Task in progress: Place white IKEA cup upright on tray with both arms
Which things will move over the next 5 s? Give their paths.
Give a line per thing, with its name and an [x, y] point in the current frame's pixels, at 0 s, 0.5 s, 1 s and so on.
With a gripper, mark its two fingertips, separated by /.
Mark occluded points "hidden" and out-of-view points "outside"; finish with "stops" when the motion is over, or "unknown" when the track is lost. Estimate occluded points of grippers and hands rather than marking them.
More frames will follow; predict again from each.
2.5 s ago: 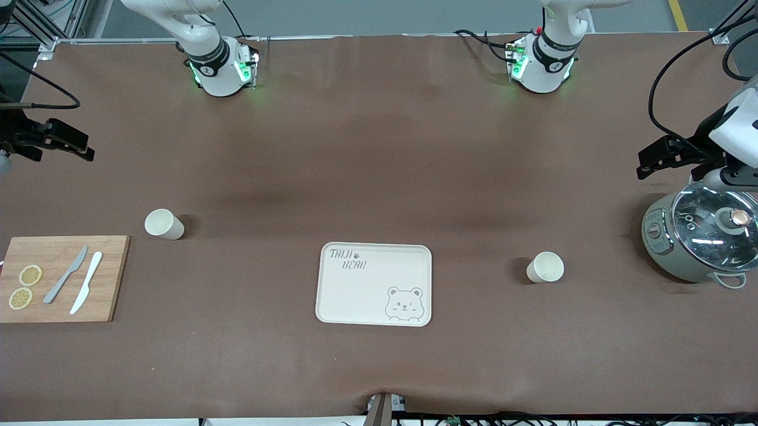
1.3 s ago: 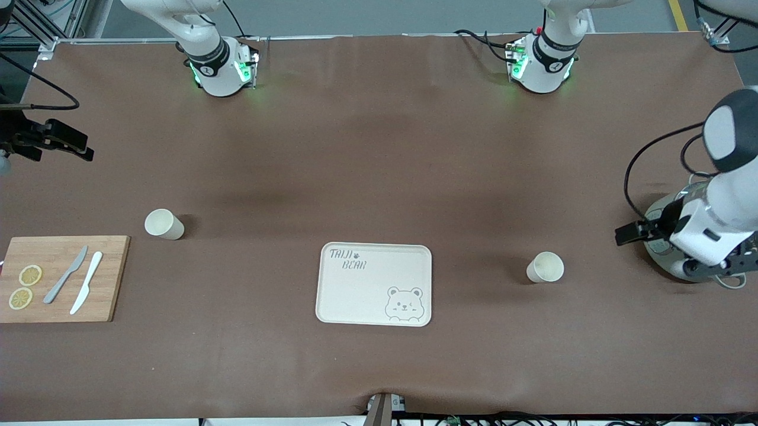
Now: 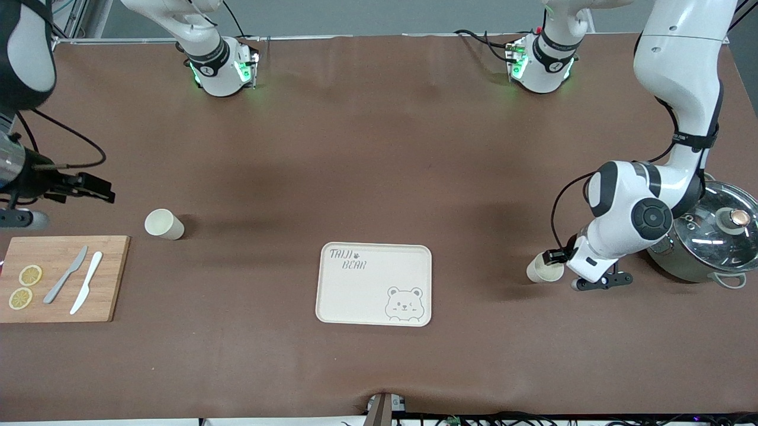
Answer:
white cup: [545, 267] [528, 265] [510, 263] [488, 261] [445, 257] [411, 254] stops
white cup: [165, 224] [165, 224] [165, 224] [165, 223] [167, 222] [167, 221] [162, 221] [172, 222] [226, 232] [280, 241] [302, 248]
robot's left gripper: [548, 262]/[569, 259] [554, 262]/[555, 262] [537, 261]/[538, 260] [500, 259]/[501, 258] [437, 250]/[438, 249] [423, 251]/[424, 250] [423, 253]/[424, 252] [416, 261]/[433, 254] [466, 271]/[499, 256] [512, 273]/[548, 260] [558, 266]/[597, 256]
robot's right gripper: [67, 199]/[111, 199] [87, 212]/[128, 213] [106, 221]/[143, 223] [112, 217]/[146, 217] [143, 215]/[162, 214] [149, 219]/[149, 219] [138, 214]/[139, 214] [152, 215]/[153, 215] [224, 214]/[224, 214] [270, 229]/[270, 230] [324, 239]/[324, 240]

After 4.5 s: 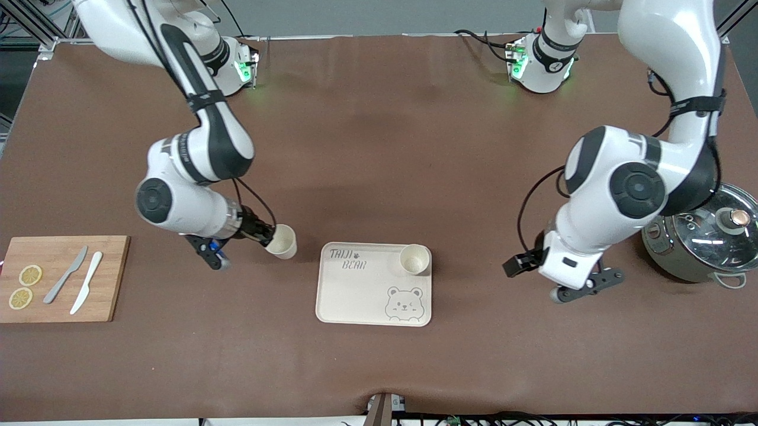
white cup: [281, 241] [302, 248] [324, 255] [335, 259] stops
robot's left gripper: [512, 273]/[548, 260] [558, 266]/[597, 256] [613, 253]/[655, 247] [629, 221]/[675, 214] [634, 210]/[682, 203] [645, 195]/[696, 187] [638, 157]/[689, 150] [623, 135]/[672, 129] [622, 138]/[671, 132] [621, 143]/[669, 137] [620, 144]/[669, 139]
robot's right gripper: [270, 229]/[271, 230] [324, 239]/[324, 240] [332, 246]/[333, 248] [322, 247]/[330, 266] [263, 224]/[279, 256] [181, 207]/[206, 236] [102, 187]/[136, 204] [48, 172]/[89, 173] [51, 147]/[99, 145] stops

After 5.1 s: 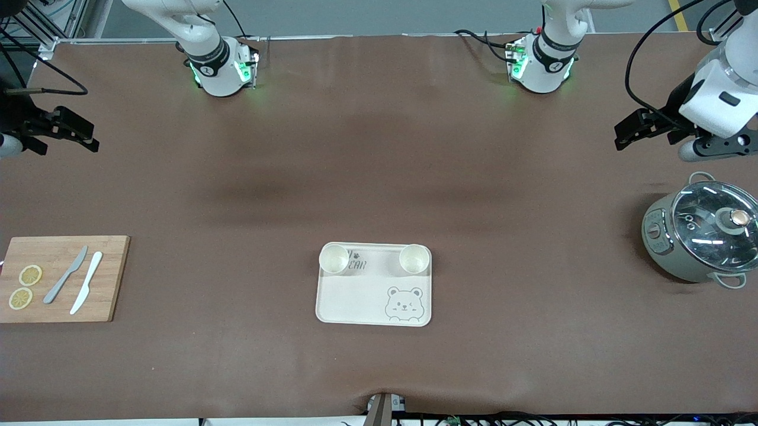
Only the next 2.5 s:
robot's right gripper: [48, 150]/[95, 148] [40, 142]/[90, 138] [45, 135]/[94, 131] stops

